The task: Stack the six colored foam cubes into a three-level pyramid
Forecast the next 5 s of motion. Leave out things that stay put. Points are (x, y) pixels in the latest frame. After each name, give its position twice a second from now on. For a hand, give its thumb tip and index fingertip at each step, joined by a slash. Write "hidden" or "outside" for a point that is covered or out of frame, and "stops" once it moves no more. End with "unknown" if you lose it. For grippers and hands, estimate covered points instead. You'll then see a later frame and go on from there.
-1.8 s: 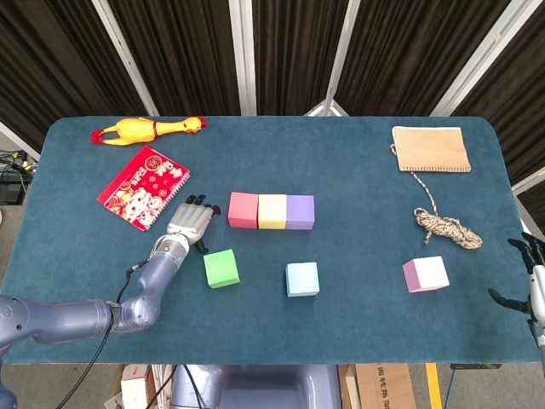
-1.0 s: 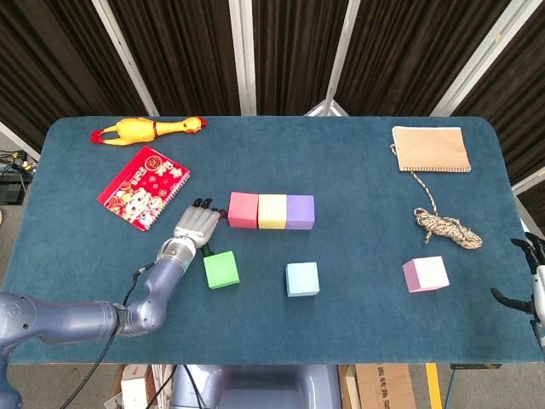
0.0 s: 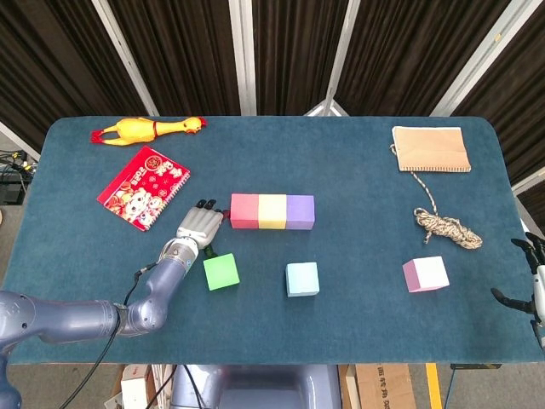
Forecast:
left robot hand: (215, 256)/(229, 214) (208, 249)/(222, 207) (197, 225)/(210, 176) (132, 232)/(136, 176) (63, 261)/(52, 204) (49, 275)/(32, 220) (50, 276)/(32, 222) (52, 273)/(32, 220) (53, 271)/(32, 218) stops
right robot hand: (491, 289)/(512, 240) (493, 289)/(513, 240) (488, 290)/(507, 242) (472, 289)/(485, 239) (448, 290)/(444, 239) (440, 297)/(431, 247) (436, 295)/(428, 249) (433, 293)/(426, 253) (433, 292)/(426, 255) (428, 290)/(422, 255) (425, 289)/(420, 255)

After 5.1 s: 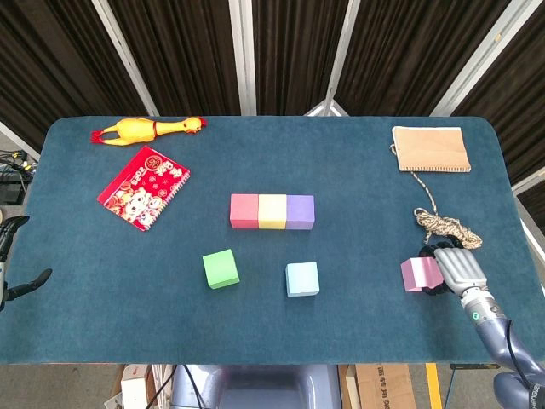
pink foam cube: (422, 273) (427, 245) (377, 208) (332, 191) (313, 189) (300, 197) (294, 199) (288, 199) stops
left robot hand: (51, 270)/(29, 217) (40, 263)/(17, 212) (30, 260)/(5, 210) (24, 258)/(1, 208) (21, 256)/(0, 207) (20, 256)/(0, 207) (18, 256)/(0, 207) stops
right robot hand: (424, 289)/(420, 255) (427, 262)/(424, 224) (378, 224)/(376, 186) (331, 205)/(330, 168) (310, 201)/(310, 166) (298, 210)/(298, 174) (291, 213)/(292, 177) (284, 213)/(284, 178) stops

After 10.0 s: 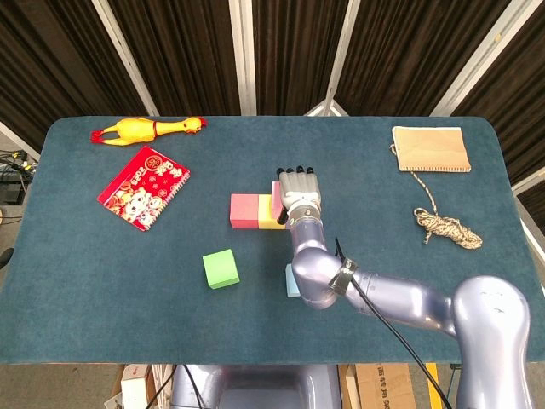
left robot hand: (13, 249)/(0, 201) (14, 250)/(0, 201) (40, 259)/(19, 202) (88, 263)/(79, 204) (135, 276)/(137, 221) (168, 287)/(173, 234) (187, 290)/(192, 238) (203, 292)/(208, 240) (212, 289)/(217, 237) (216, 287)/(220, 235) (219, 286)/(222, 237)
right robot hand: (280, 222)/(278, 171) (295, 220)/(293, 164) (399, 212)/(412, 146) (452, 265)/(469, 201) (458, 311)/(477, 254) (473, 309)/(489, 253) (473, 309)/(487, 254) (475, 309)/(489, 254) (475, 309)/(491, 253) (476, 308)/(493, 253) (478, 308)/(496, 252)

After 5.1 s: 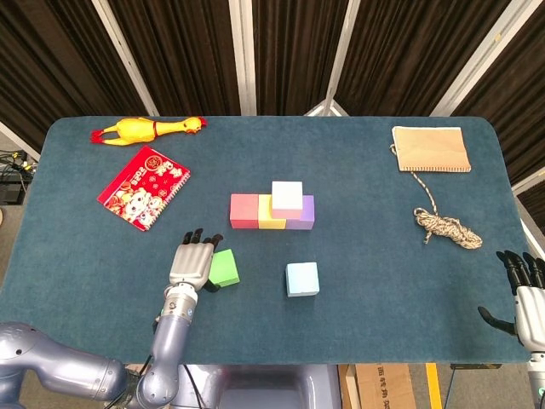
green foam cube: (221, 268) (221, 268) (221, 268) (220, 268) (214, 263) (204, 252) (175, 241) (165, 240) (157, 236) stops
left robot hand: (219, 286)/(222, 237) (218, 287)/(221, 240) (217, 288)/(221, 243) (216, 287)/(220, 245) (211, 280)/(214, 240) (198, 270)/(204, 230) (166, 257)/(180, 219) (155, 254)/(170, 218) (148, 250)/(160, 215) (149, 248)/(158, 209) (150, 251)/(160, 204)
right robot hand: (479, 308)/(497, 252) (478, 306)/(497, 252) (478, 306)/(499, 251) (479, 305)/(500, 251) (478, 304)/(499, 251) (478, 304)/(498, 251) (471, 308)/(489, 254) (469, 309)/(486, 255) stops

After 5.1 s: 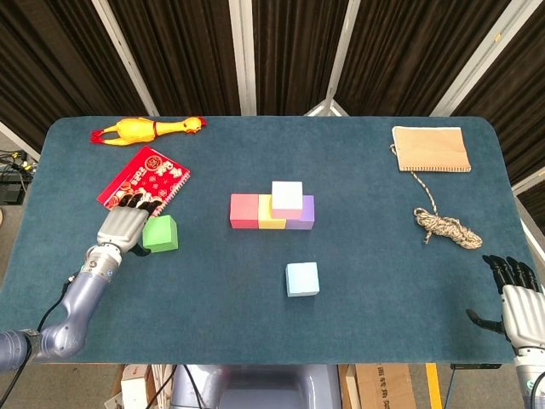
green foam cube: (160, 233) (160, 233) (160, 233) (160, 233) (160, 233) (161, 231) (172, 216) (199, 191) (222, 187) (235, 192) (244, 195)
left robot hand: (150, 251)/(161, 203) (141, 249)/(149, 204) (143, 251)/(148, 207) (150, 249)/(154, 209) (156, 248)/(161, 211) (157, 246)/(161, 210) (166, 229)/(173, 192) (191, 204)/(200, 166) (215, 200)/(225, 162) (229, 205)/(239, 167) (238, 208)/(248, 170)
right robot hand: (467, 310)/(483, 256) (466, 310)/(482, 256) (466, 310)/(483, 256) (467, 309)/(484, 256) (468, 309)/(485, 256) (470, 308)/(487, 256) (474, 308)/(493, 255) (481, 306)/(501, 255) (484, 306)/(505, 254) (486, 305)/(508, 254) (488, 305)/(510, 254)

